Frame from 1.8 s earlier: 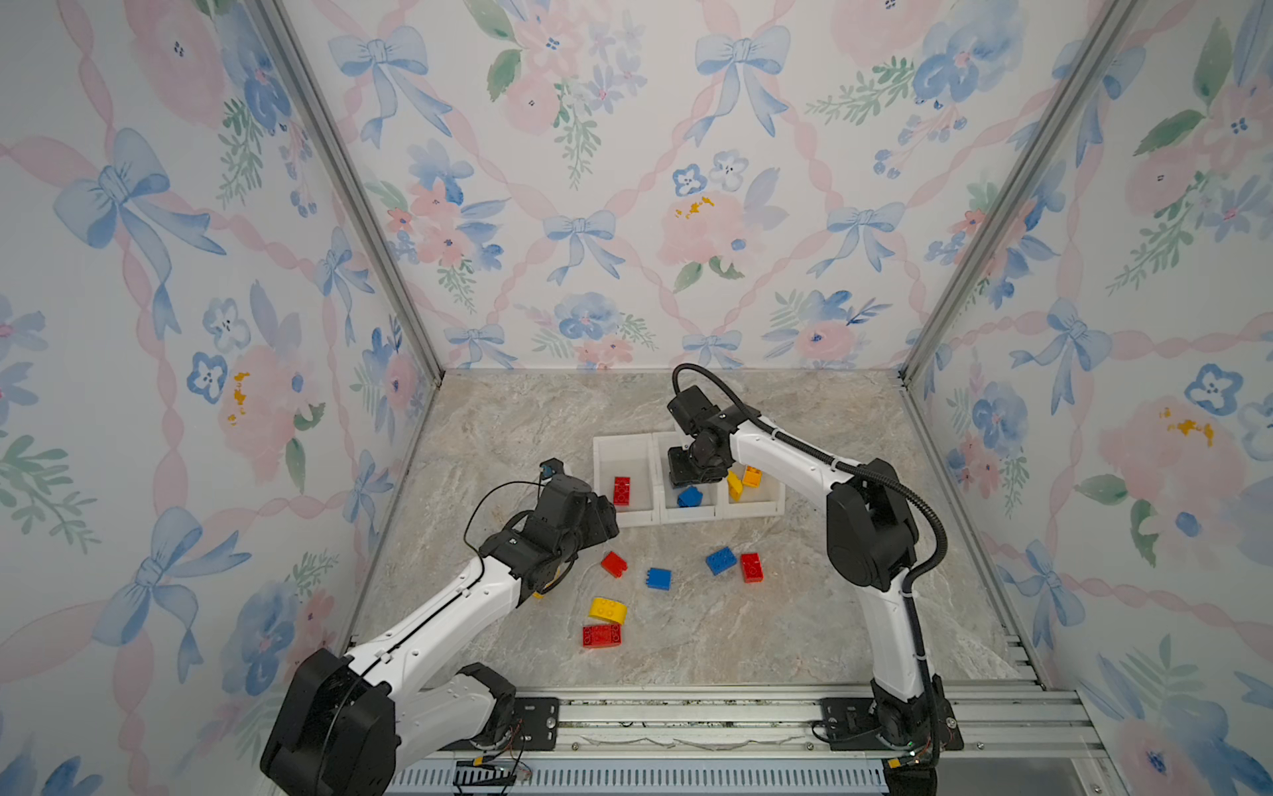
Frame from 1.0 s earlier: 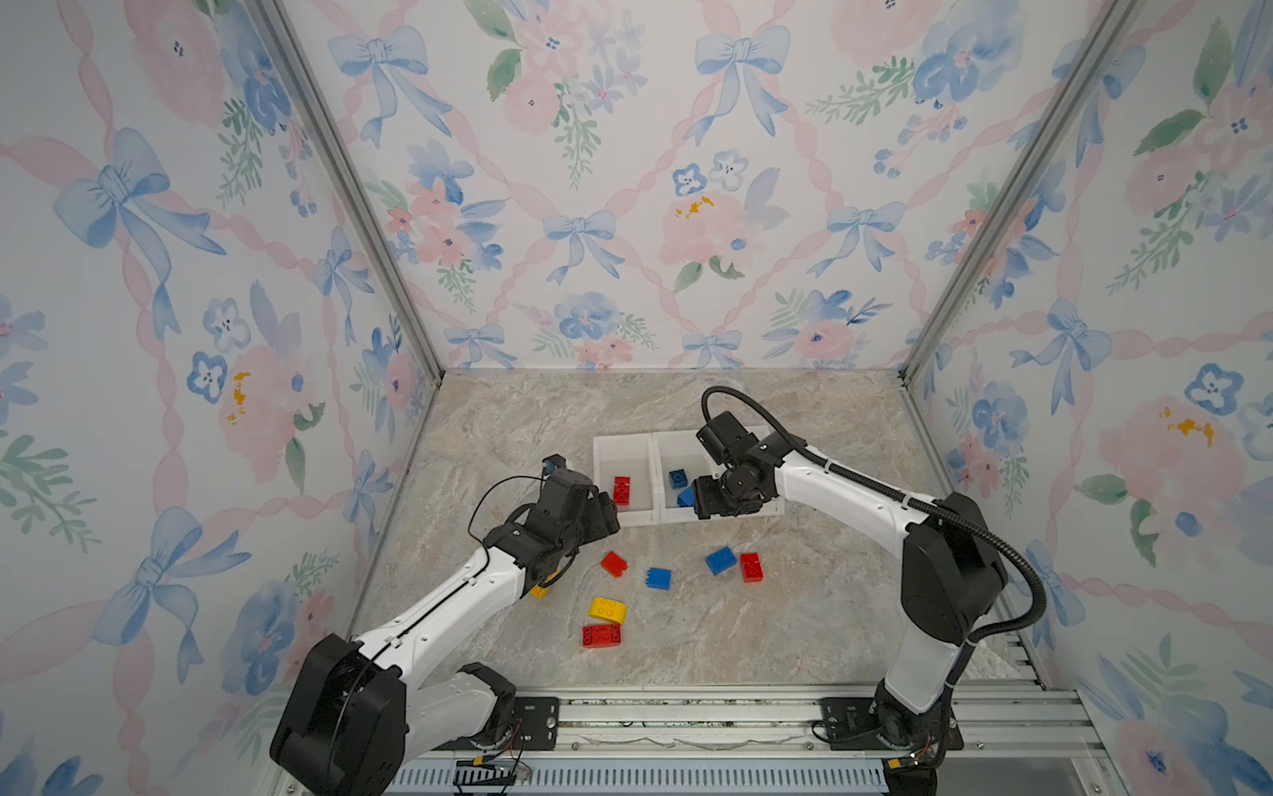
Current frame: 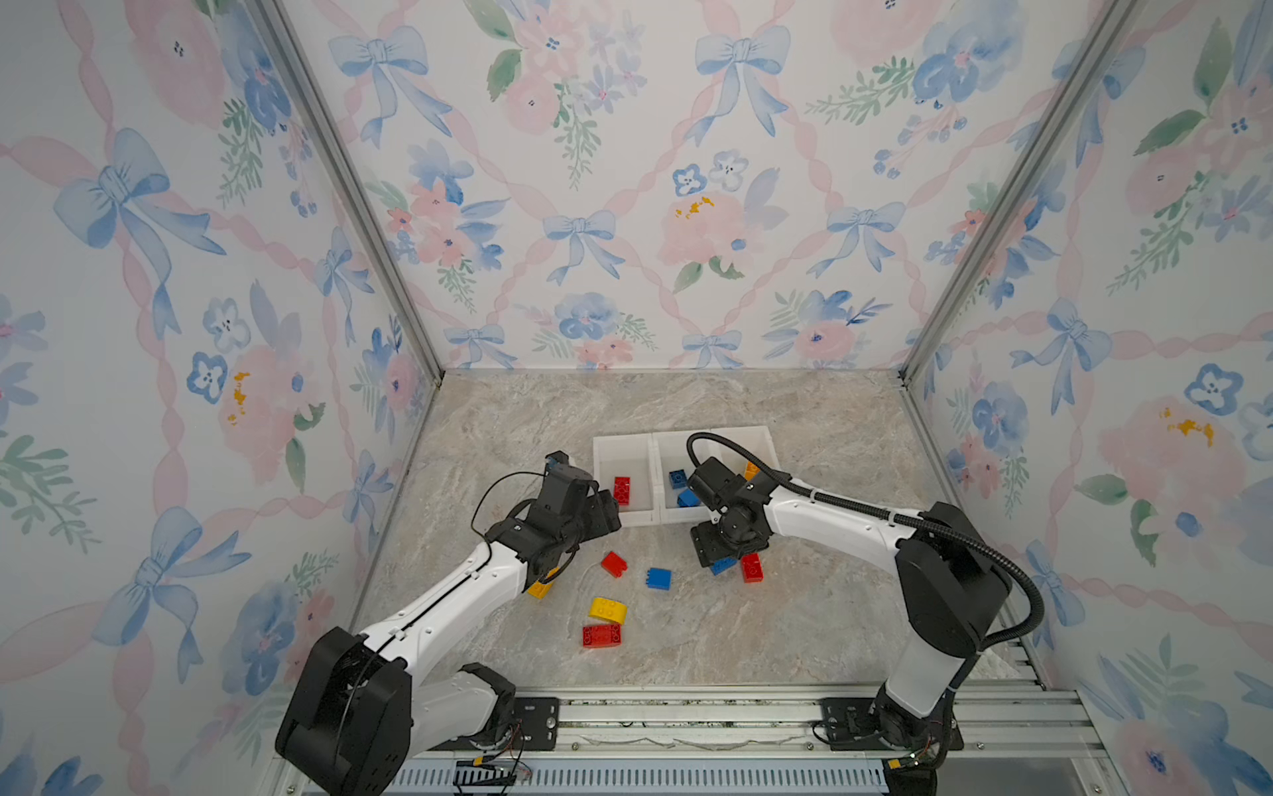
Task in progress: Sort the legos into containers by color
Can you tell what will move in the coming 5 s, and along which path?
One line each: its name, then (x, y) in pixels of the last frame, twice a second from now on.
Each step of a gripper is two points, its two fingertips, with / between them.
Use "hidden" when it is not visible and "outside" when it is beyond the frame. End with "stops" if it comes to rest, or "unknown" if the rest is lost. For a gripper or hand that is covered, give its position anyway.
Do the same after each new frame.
blue lego brick: (720, 559) (720, 559) (720, 559) (718, 557) hidden hidden (680, 466) stops
robot's right gripper: (701, 556)/(737, 545) (701, 564)/(736, 551) (707, 563)/(730, 554) (702, 551)/(724, 543) (684, 505)/(707, 498) (678, 468)/(700, 463) (673, 462)/(694, 458) (667, 461)/(694, 456) (676, 470)/(705, 464) (691, 491)/(725, 485) (715, 527)/(751, 521)

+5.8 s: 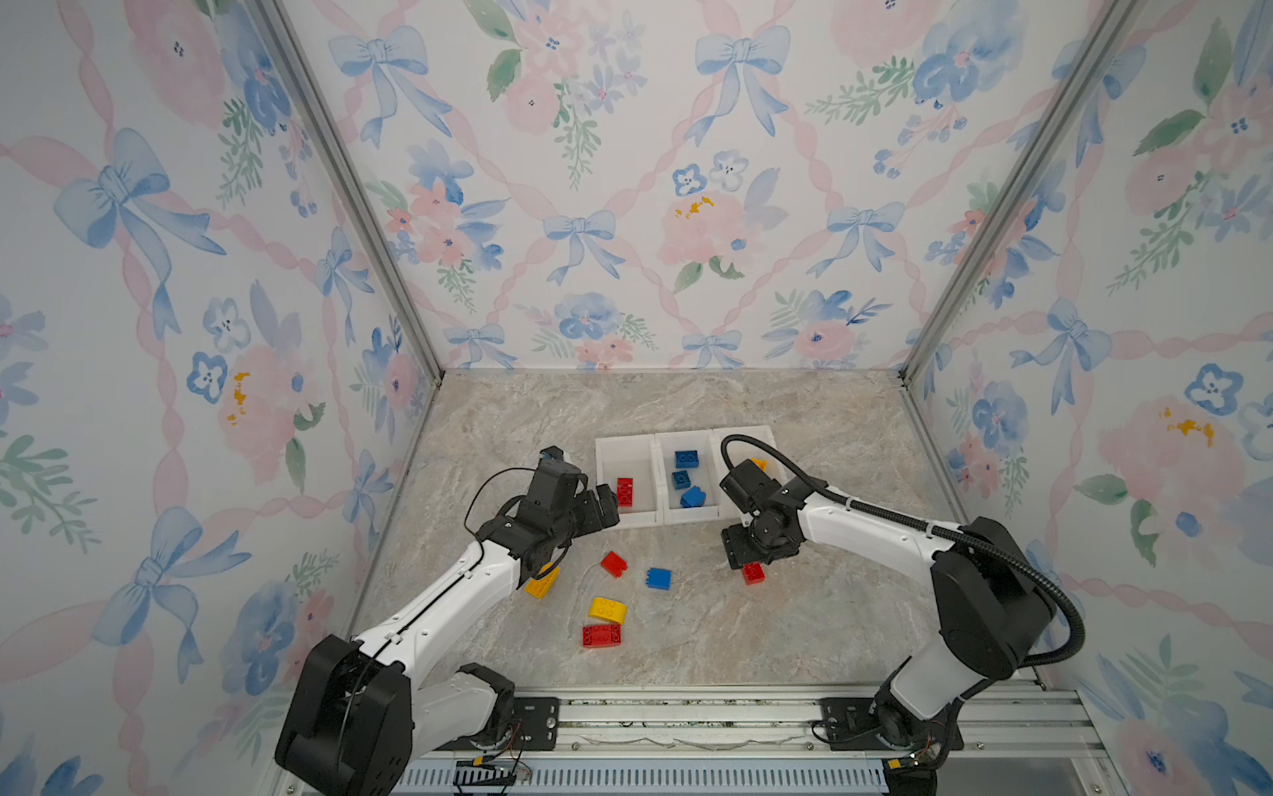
red lego brick: (752, 567) (752, 570) (741, 567) (718, 547) (675, 508) (639, 481) (636, 480) (643, 490) stops
robot's left gripper: (571, 514)/(615, 499) (572, 516)/(616, 502) (573, 515)/(617, 500) (571, 514)/(615, 499) (567, 512)/(611, 497) (565, 516)/(609, 501) (565, 518)/(608, 502) (565, 518)/(608, 503) (566, 521)/(609, 507) (577, 536)/(615, 520) (591, 562)/(625, 543)
robot's right gripper: (730, 558)/(766, 550) (730, 572)/(762, 564) (728, 567)/(745, 562) (703, 540)/(719, 536) (660, 500)/(675, 496) (625, 469)/(639, 466) (623, 470)/(637, 466) (623, 476)/(645, 468) (626, 467)/(651, 460) (659, 488)/(693, 480) (714, 498)/(750, 493)

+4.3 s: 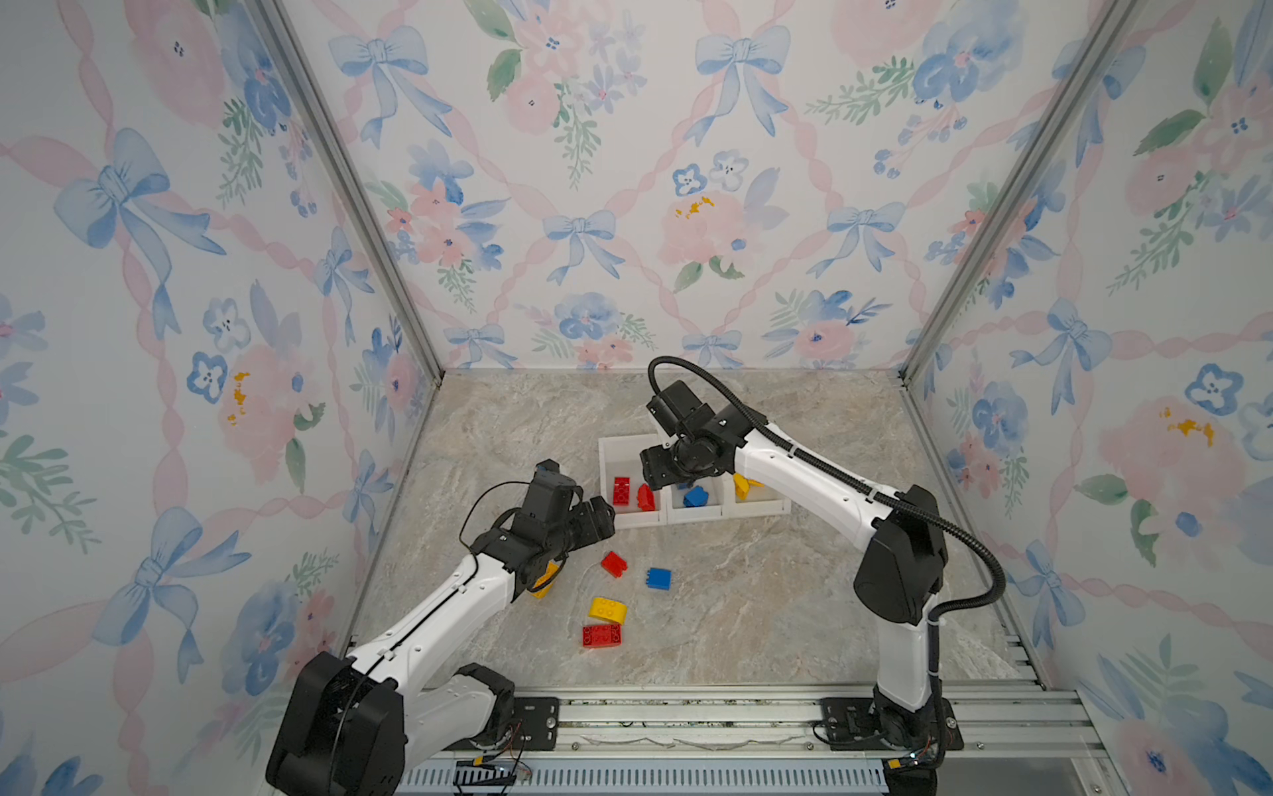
robot's left gripper: (574, 528)/(613, 513) (589, 554)/(623, 536) (593, 569)/(625, 550) (604, 576)/(634, 559) (608, 576)/(634, 560) (611, 571)/(629, 560) (615, 569)/(627, 562) (632, 544)/(645, 538) (634, 492)/(646, 486) (625, 466)/(637, 461) (628, 465)/(644, 460)
robot's right gripper: (645, 476)/(678, 467) (698, 496)/(733, 491) (731, 508)/(767, 504) (753, 507)/(790, 507) (763, 507)/(801, 508) (769, 506)/(805, 507) (770, 506)/(806, 508) (770, 506)/(806, 509) (768, 506)/(805, 509) (768, 505)/(807, 510) (776, 509)/(818, 517)

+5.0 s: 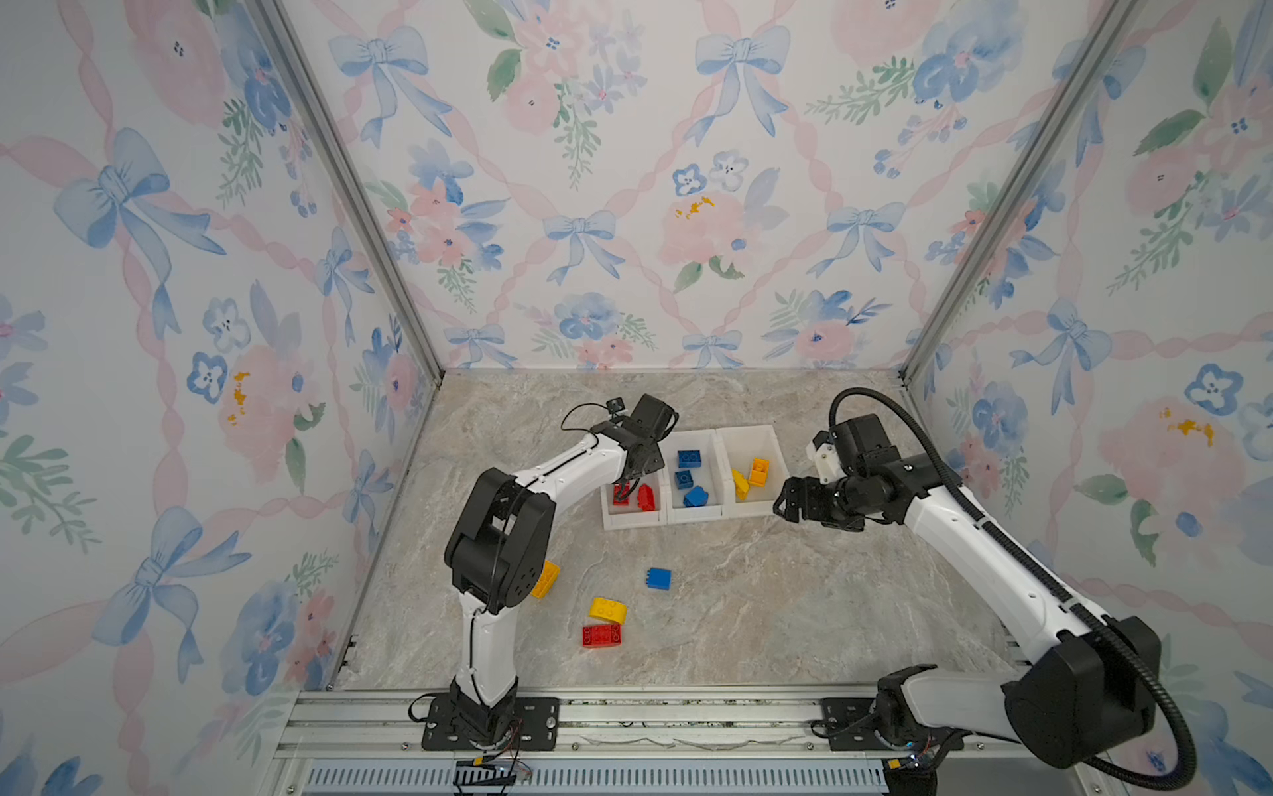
robot's left gripper: (629, 465)/(644, 460) (625, 466)/(651, 457) (614, 473)/(644, 462) (593, 490)/(628, 476) (552, 509)/(587, 490) (541, 519)/(575, 498) (538, 519)/(573, 497) (539, 522)/(573, 500) (539, 523)/(573, 501) (544, 517)/(578, 495) (554, 517)/(588, 497)
robot's right gripper: (776, 509)/(817, 516) (781, 513)/(824, 521) (765, 526)/(810, 528) (720, 551)/(762, 538) (672, 576)/(707, 547) (654, 593)/(678, 561) (646, 593)/(664, 565) (650, 590)/(661, 572) (657, 578)/(666, 565) (676, 513)/(688, 503) (689, 468)/(703, 463)

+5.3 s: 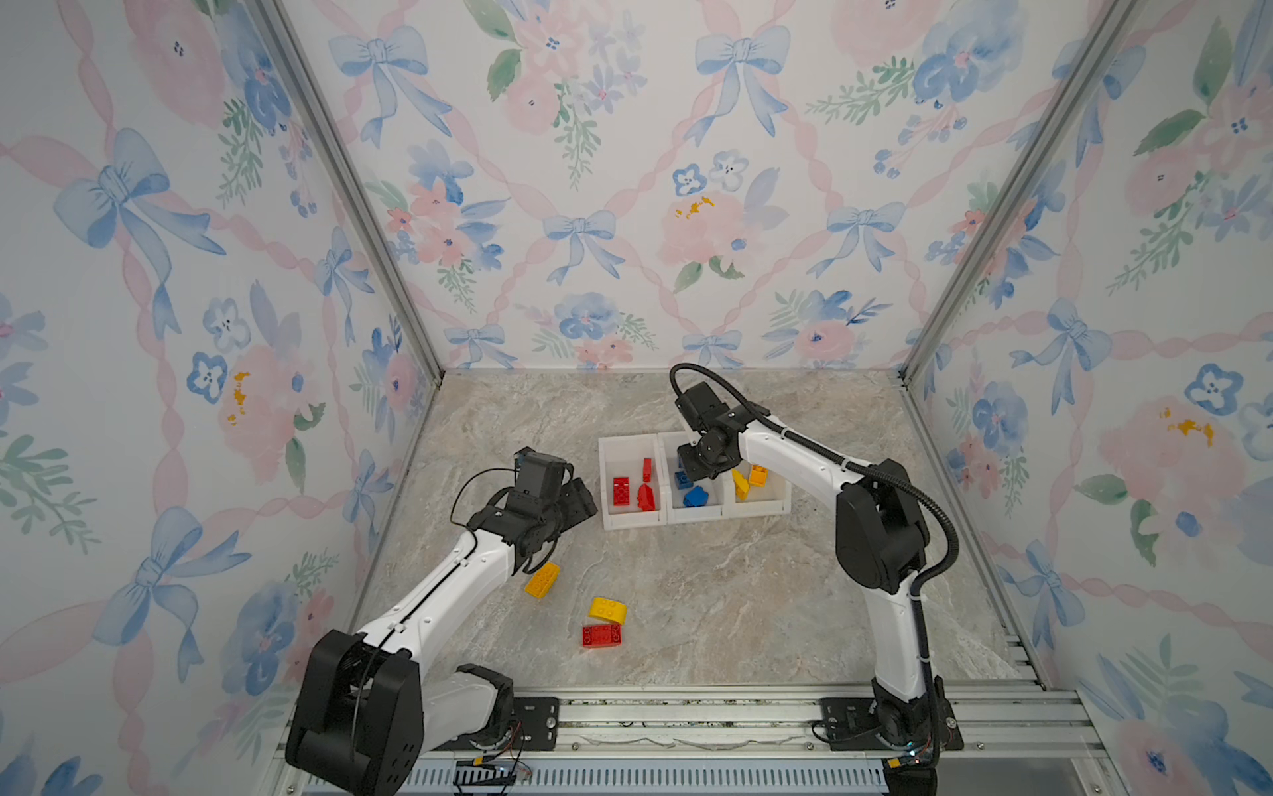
yellow lego brick: (541, 579) (541, 579) (541, 579) (541, 579) (541, 579) (542, 579) (552, 583) (562, 583) (579, 576) (638, 534) (709, 490)
robot's left gripper: (556, 516)/(590, 496) (557, 516)/(592, 496) (552, 525)/(587, 504) (532, 554)/(572, 535) (532, 564)/(574, 552) (533, 570)/(574, 561) (543, 580)/(577, 572) (555, 580)/(572, 575) (572, 571)/(586, 567) (628, 520)/(643, 517) (704, 476)/(719, 475)
robot's right gripper: (690, 469)/(704, 464) (685, 468)/(707, 461) (692, 463)/(716, 456) (701, 474)/(730, 465) (709, 485)/(739, 476) (712, 488)/(743, 480) (713, 490)/(744, 481) (716, 493)/(749, 484) (729, 500)/(774, 494) (749, 511)/(797, 511) (771, 514)/(818, 520)

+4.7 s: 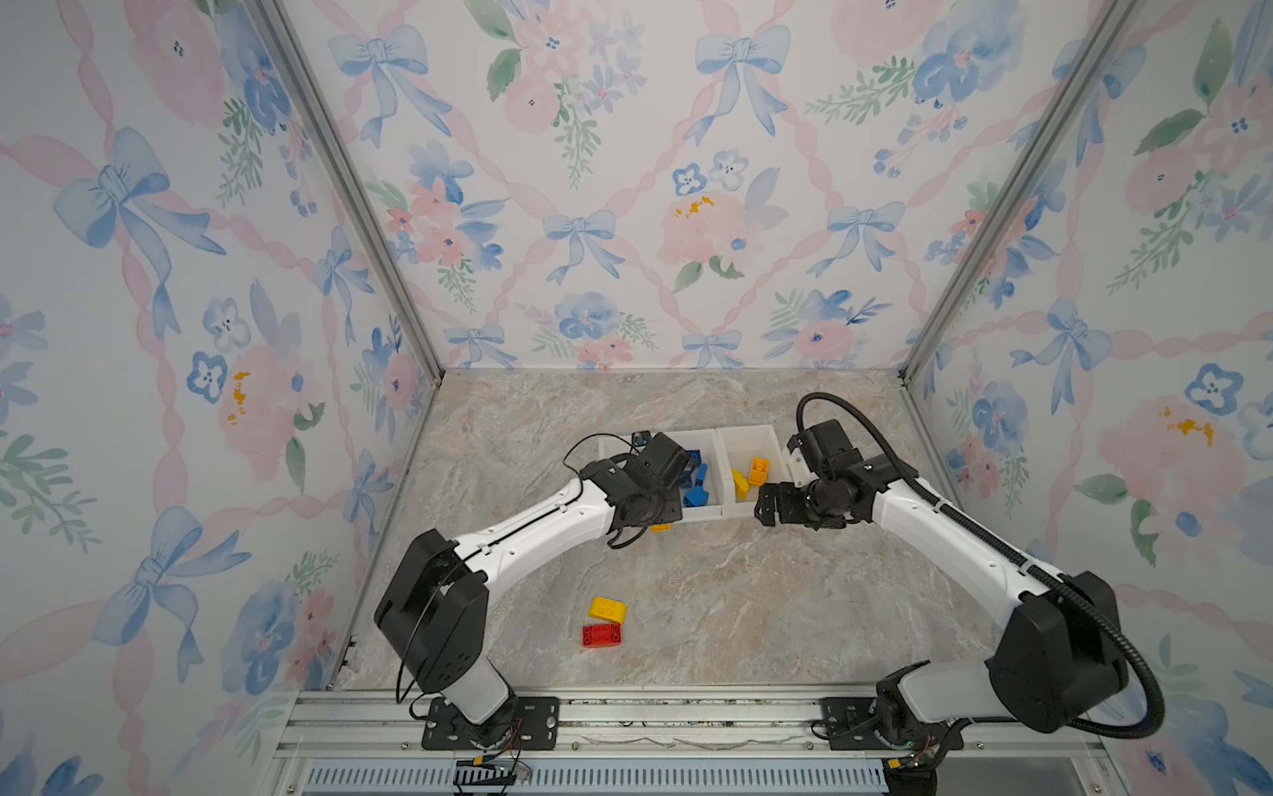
yellow lego brick: (658, 519) (723, 484) (749, 469) (749, 465) (741, 462) hidden hidden (738, 460) stops
robot's left gripper: (654, 509)/(668, 507) (725, 462)/(739, 461) (749, 449)/(763, 448) (739, 443)/(758, 441) (730, 442)/(763, 439) (731, 460)/(768, 460) (686, 491)/(727, 487) (645, 530)/(685, 517) (616, 564)/(651, 538) (596, 598)/(622, 560) (593, 613)/(619, 573)
robot's right gripper: (757, 513)/(804, 515) (777, 515)/(824, 522) (791, 513)/(838, 522) (795, 516)/(843, 526) (794, 518)/(842, 528) (796, 517)/(844, 527) (794, 518)/(841, 527) (788, 520)/(834, 528) (780, 520)/(826, 526) stops

